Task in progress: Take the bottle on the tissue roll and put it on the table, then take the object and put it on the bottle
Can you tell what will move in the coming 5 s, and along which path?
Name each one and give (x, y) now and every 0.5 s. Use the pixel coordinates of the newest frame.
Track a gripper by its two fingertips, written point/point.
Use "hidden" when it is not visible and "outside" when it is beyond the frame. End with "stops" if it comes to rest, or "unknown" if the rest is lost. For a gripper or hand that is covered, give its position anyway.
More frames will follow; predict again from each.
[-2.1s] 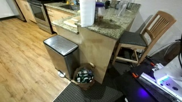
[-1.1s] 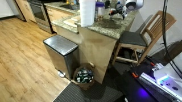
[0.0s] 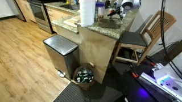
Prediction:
gripper: (108, 16)/(112, 14) (110, 16)/(115, 14) (109, 19)/(114, 18) (109, 18)/(114, 18) (112, 19)/(117, 18) (111, 12)/(117, 10) (105, 4)/(112, 3) (110, 6)/(117, 6) (114, 2)/(119, 5) outside/(119, 3) (118, 14)/(123, 17)

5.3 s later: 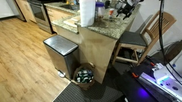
gripper: (117, 17)/(123, 19) (117, 21)/(122, 21) (116, 20)/(121, 20) (111, 18)/(116, 17) (112, 17)/(117, 15) (112, 17)/(117, 16) (112, 20)/(117, 19) (111, 21)/(116, 20) (113, 21)/(115, 20) (115, 20)/(115, 20) (112, 19)/(112, 19)

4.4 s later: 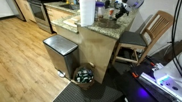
small dark clip-like object: (114, 20) (111, 20) (109, 21) (109, 21) (109, 21) (109, 21) (109, 21) (109, 21) (109, 21) (108, 21) (107, 21)
gripper: (115, 20)/(115, 20) (113, 20)/(113, 20) (113, 9)/(113, 9) (118, 5)/(120, 5) (117, 17)/(120, 15) (114, 21)/(116, 18) (111, 20)/(113, 18) (110, 22)/(112, 20) (110, 22)/(112, 20) (111, 21)/(112, 20) (110, 21)/(110, 21)

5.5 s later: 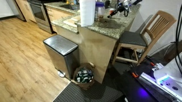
gripper: (108, 18)/(108, 18) (111, 4)/(112, 4) (115, 10)/(118, 9) (114, 15)/(118, 13) (113, 17)/(116, 16) (109, 21)/(111, 19) (108, 23)/(110, 21) (107, 23)/(109, 21) (106, 22)/(108, 20) (106, 21)/(107, 21) (109, 18)/(109, 18)

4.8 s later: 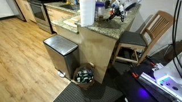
gripper: (107, 21)/(107, 21) (111, 12)/(111, 12) (114, 6)/(115, 5) (115, 13)/(119, 12) (114, 14)/(119, 13) (111, 20)/(115, 19) (108, 21)/(111, 20) (107, 21)/(110, 19) (108, 20)/(110, 19) (108, 20)/(108, 20) (108, 19)/(108, 19)

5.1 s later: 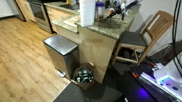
gripper: (108, 18)/(108, 18) (113, 0)/(113, 0) (119, 10)/(122, 8) (116, 20)/(120, 18) (114, 16)/(117, 13) (112, 16)/(116, 13) (109, 18)/(112, 16) (107, 20)/(110, 17) (106, 22)/(109, 20) stops

